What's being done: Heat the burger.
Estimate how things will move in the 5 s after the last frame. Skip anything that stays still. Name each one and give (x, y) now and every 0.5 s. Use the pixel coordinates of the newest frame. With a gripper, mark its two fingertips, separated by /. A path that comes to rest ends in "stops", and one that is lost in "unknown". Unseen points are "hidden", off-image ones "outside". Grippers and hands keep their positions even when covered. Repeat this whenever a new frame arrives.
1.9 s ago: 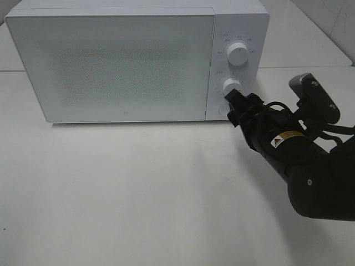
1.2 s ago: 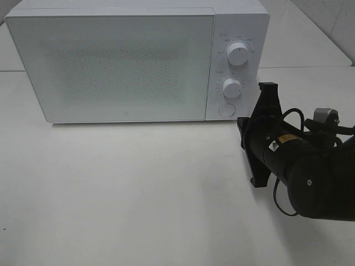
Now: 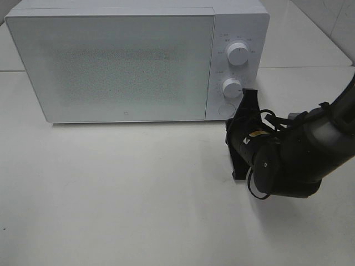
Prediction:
white microwave door: (118, 68) (118, 68) (118, 68) (118, 68) (118, 68) (110, 82) (86, 106) (56, 126) (53, 127) stops
right gripper: (227, 122)/(228, 126) (224, 114)/(225, 118) (223, 112)/(224, 116) (223, 109)/(223, 113) (223, 107)/(224, 111) (224, 107)/(225, 111) (225, 107)/(225, 111) (225, 106)/(225, 110) (225, 103)/(225, 107) (228, 104)/(229, 108) (231, 120)/(231, 124)

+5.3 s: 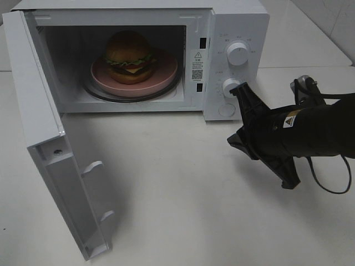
right gripper: (229, 138)/(228, 141) (238, 146)/(232, 149) (246, 153)/(236, 158) (255, 161)/(240, 166) (253, 150)/(237, 156) (252, 139)/(235, 147) (240, 124)/(224, 132) (215, 101)/(200, 110) (191, 96)/(179, 110) (177, 94)/(167, 109) (160, 94)/(153, 111)

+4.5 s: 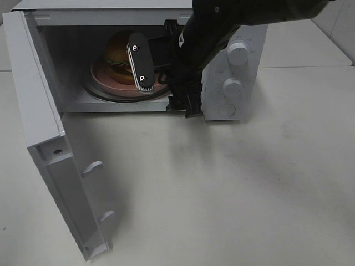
pink plate: (134, 73) (134, 73) (135, 73) (136, 74) (137, 75) (138, 74) (138, 74) (134, 80) (133, 85) (134, 92) (153, 98)
burger: (130, 58) (130, 58) (130, 58) (131, 58) (132, 59) (134, 58) (134, 58) (131, 63) (130, 67) (132, 72) (152, 76)
right gripper: (177, 94)/(167, 109) (160, 94)/(153, 111) (152, 95)/(148, 112) (151, 94)/(149, 107) (150, 93)/(150, 101) (151, 91)/(151, 98) (152, 92)/(152, 98) (151, 97)/(152, 103) (155, 103)/(155, 108) (162, 108)/(163, 114) (182, 117)/(183, 123)

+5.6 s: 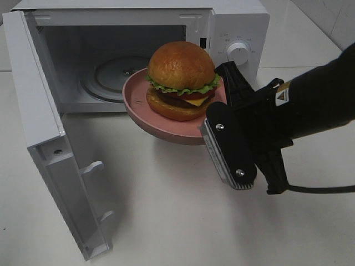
pink plate: (182, 105) (211, 111) (253, 120) (292, 120) (331, 119) (354, 119) hidden hidden hidden hidden hidden
burger: (182, 81) (209, 84) (247, 90) hidden hidden hidden hidden hidden hidden hidden hidden
right gripper: (209, 128)/(211, 136) (235, 149)/(240, 162) (275, 162)/(280, 176) outside outside outside outside outside outside outside (351, 188)/(347, 196)

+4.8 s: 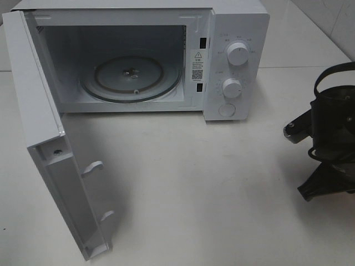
right gripper: (354, 185)/(354, 191) (345, 193)/(337, 203) (342, 194)/(333, 206) (347, 183)/(330, 197) (347, 175)/(329, 191) (343, 161)/(325, 187) outside outside outside outside outside

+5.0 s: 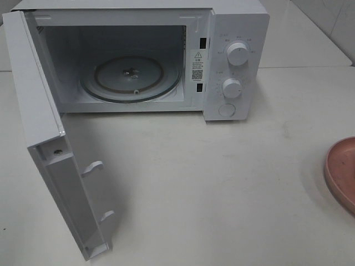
white microwave door: (53, 127) (53, 127) (53, 127) (53, 127) (53, 127) (53, 127) (53, 127) (58, 123) (80, 103) (103, 83) (116, 71)

